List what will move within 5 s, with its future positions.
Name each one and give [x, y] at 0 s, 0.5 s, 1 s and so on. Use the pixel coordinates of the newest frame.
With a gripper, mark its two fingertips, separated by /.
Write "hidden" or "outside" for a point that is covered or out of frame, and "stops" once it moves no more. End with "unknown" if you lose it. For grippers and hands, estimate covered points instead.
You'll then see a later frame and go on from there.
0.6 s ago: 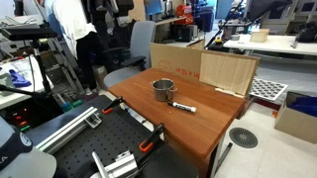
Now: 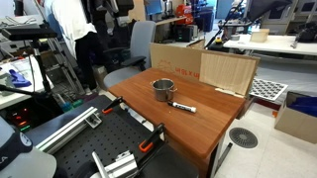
gripper: [125, 42]/[106, 43] [120, 55]/[104, 51] [119, 71]/[110, 53] [139, 73]/[137, 50] [161, 79]/[167, 59] [176, 89]/[185, 72] [178, 99]/[187, 83] [182, 108]/[192, 94] [183, 113]/[193, 101] [189, 114]/[194, 107] [191, 112]/[193, 109]

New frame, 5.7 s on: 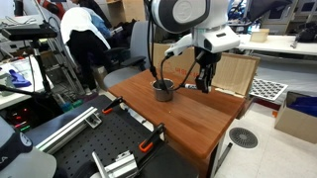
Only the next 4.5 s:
black and white marker: [196, 87] [190, 82] [184, 77] [178, 72] [174, 76] [170, 79] [168, 83] [167, 86] stops
gripper: [205, 93]/[207, 90] [203, 81]/[205, 77] [197, 80]/[198, 77] [188, 73]/[189, 70] [181, 74]/[183, 71] [178, 77]/[179, 75] [178, 81]/[179, 79] [177, 83]/[181, 77] [173, 80]/[178, 73] [158, 72]/[161, 64]

